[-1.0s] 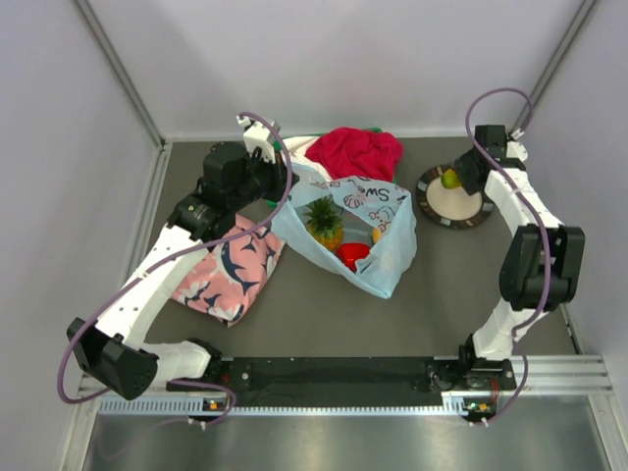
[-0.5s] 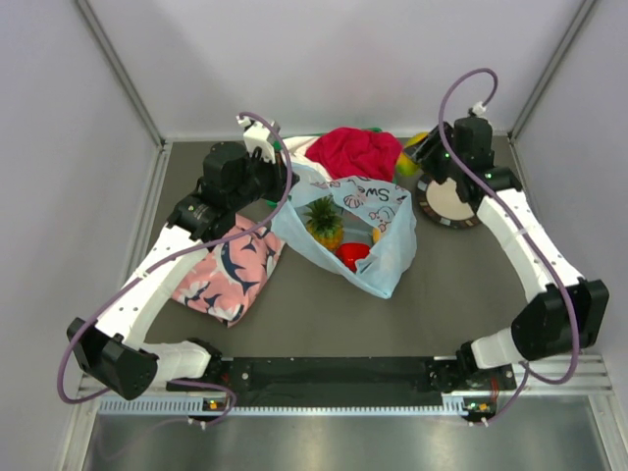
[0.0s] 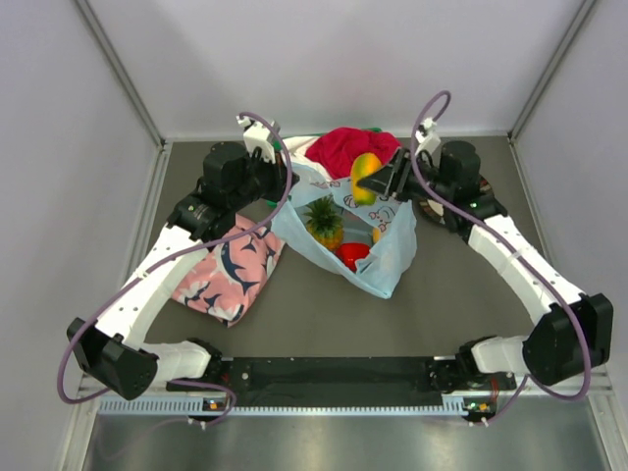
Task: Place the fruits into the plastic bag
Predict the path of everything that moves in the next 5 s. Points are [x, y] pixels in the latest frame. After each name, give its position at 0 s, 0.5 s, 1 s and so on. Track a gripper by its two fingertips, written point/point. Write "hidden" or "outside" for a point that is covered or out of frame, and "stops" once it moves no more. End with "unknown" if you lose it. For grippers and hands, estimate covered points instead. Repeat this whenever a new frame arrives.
yellow-green mango: [365, 179] [340, 213] [346, 227] [354, 229] [354, 228] [354, 226] [354, 225] [353, 223] hidden [350, 226] [354, 224]
robot's right gripper: [359, 183]/[369, 185] [335, 222]/[346, 216] [345, 238]/[359, 232] [352, 225]/[368, 220] [348, 219]/[370, 214] [340, 218]/[368, 211] [337, 215]/[365, 209] [344, 261]/[369, 250] [360, 269]/[385, 253] [381, 278]/[396, 266] [394, 263]/[394, 263]

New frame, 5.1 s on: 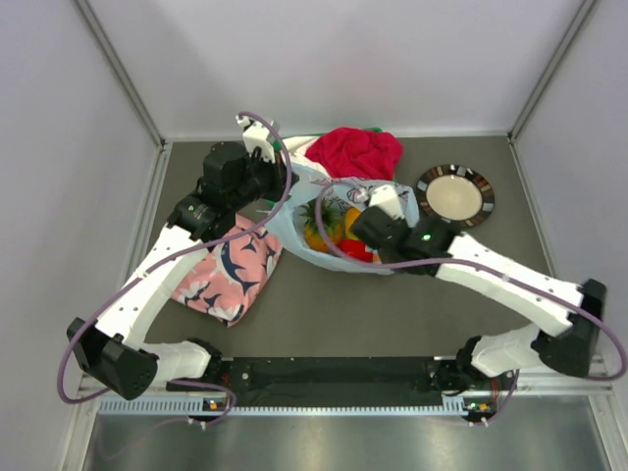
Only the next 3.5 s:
yellow-green mango: [355, 224] hidden hidden [332, 242] [335, 248] [339, 255] stops
light blue plastic bag: [342, 222] [344, 223] [344, 234] [341, 245] [339, 252] [340, 259] stops
small pineapple: [321, 227] hidden hidden hidden [310, 270] [312, 271] stops
red bell pepper: [355, 251] hidden hidden hidden [345, 282] stops
robot's left gripper: [297, 177]/[297, 177] [298, 129]/[298, 129] [306, 176]/[306, 176] [285, 173]/[307, 176] [253, 155]/[290, 161] [187, 160]/[220, 150] [173, 186]/[209, 176] unknown
robot's right gripper: [395, 247]/[395, 247] [424, 165]/[425, 165] [420, 207]/[421, 207] [416, 203]/[426, 203] [397, 192]/[432, 188] [438, 171]/[472, 175] [447, 194]/[480, 198] unknown

